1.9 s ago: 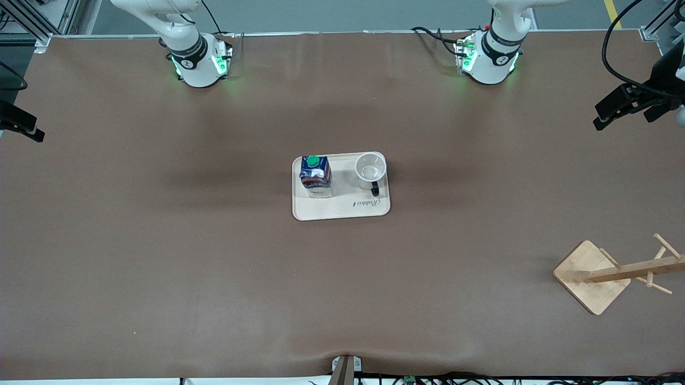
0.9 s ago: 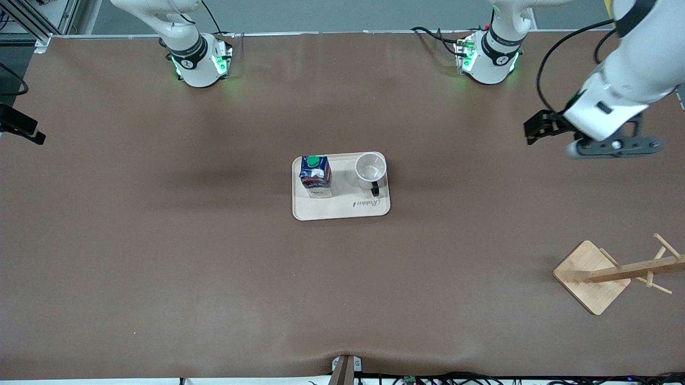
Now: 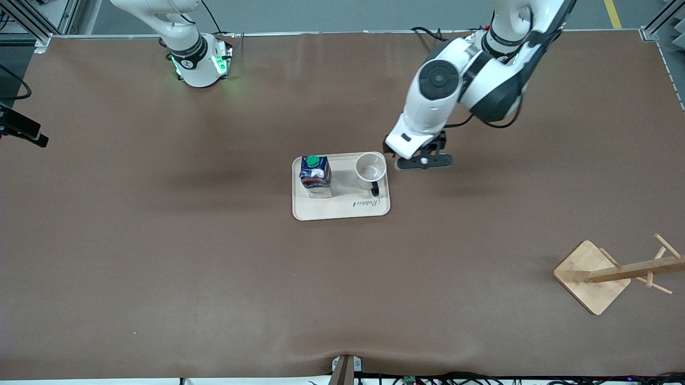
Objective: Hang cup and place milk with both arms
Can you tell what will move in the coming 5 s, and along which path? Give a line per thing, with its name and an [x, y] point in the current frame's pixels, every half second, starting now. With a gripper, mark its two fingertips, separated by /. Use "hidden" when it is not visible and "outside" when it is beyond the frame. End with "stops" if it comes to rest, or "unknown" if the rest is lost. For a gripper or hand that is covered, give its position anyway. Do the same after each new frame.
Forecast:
white smiley mug with black handle: [370, 171] [370, 171] [374, 176] [377, 180] [381, 185] [447, 198] [520, 207] [582, 210] [615, 211] [636, 213] [651, 216]
robot's left gripper: [395, 153]/[427, 151] [375, 161]/[403, 156] [376, 166]/[390, 163] [381, 170]/[383, 170] [397, 178]/[398, 178] [458, 190]/[460, 190] [540, 202]/[542, 202] [608, 211]/[611, 211] [642, 212]/[644, 212] [658, 216]/[660, 216] [676, 217]/[678, 218]
robot's right gripper: [1, 140]/[45, 143] [4, 143]/[47, 145] [4, 143]/[48, 145] [7, 144]/[50, 146] [35, 155]/[77, 155] [66, 175]/[107, 173] [97, 199]/[136, 195] [157, 193]/[193, 190] [238, 170]/[273, 169] [283, 169]/[316, 170] [294, 166]/[326, 167]

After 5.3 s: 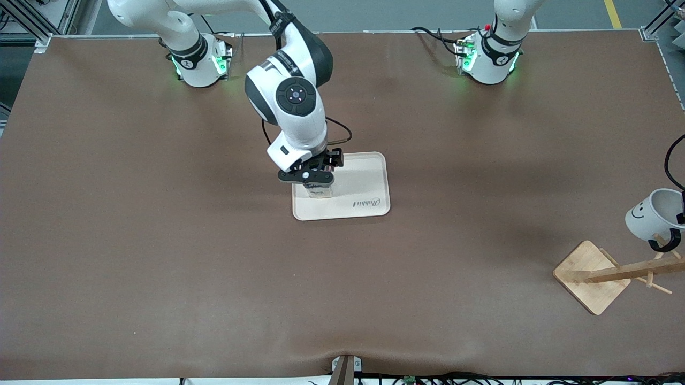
white smiley mug with black handle: [658, 217] [653, 229] [649, 242] [641, 251] [641, 250] stops
blue and white milk carton: [316, 176] [308, 174] [300, 172] [229, 183] [165, 195] [136, 183] [146, 183] stops
robot's left gripper: [682, 220]/[684, 221] [679, 228]/outside [644, 219]/outside [631, 208]/[679, 207] [627, 180]/[679, 180] [625, 150]/[680, 149] [619, 134]/[667, 130] [611, 130]/[659, 126] [609, 129]/[656, 125] [610, 132]/[658, 128] [615, 132]/[662, 127]
robot's right gripper: [299, 167]/[331, 168] [306, 170]/[326, 171] [284, 164]/[302, 167] [212, 175]/[231, 179] [139, 193]/[157, 195] [108, 179]/[126, 181] [122, 179]/[138, 181] [117, 177]/[139, 179] [114, 174]/[144, 177] [93, 173]/[126, 176] [49, 155]/[92, 155]

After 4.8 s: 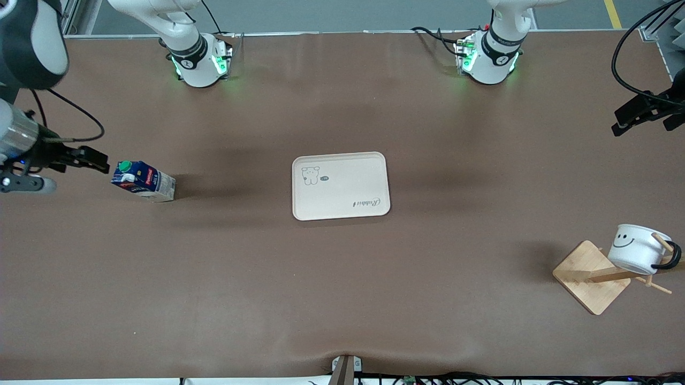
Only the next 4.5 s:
robot's left gripper: [616, 132]/[664, 127] [612, 131]/[660, 127] [611, 131]/[658, 126] [610, 130]/[657, 125] [618, 156]/[663, 150] [629, 183]/[669, 174] [631, 189]/[669, 180] [613, 161]/[653, 154] [588, 130]/[633, 126] unknown
robot's right gripper: [66, 168]/[106, 169] [46, 142]/[89, 143] [2, 119]/[44, 124] [8, 122]/[50, 125] outside/[28, 122] outside/[35, 129] outside/[42, 130] stops

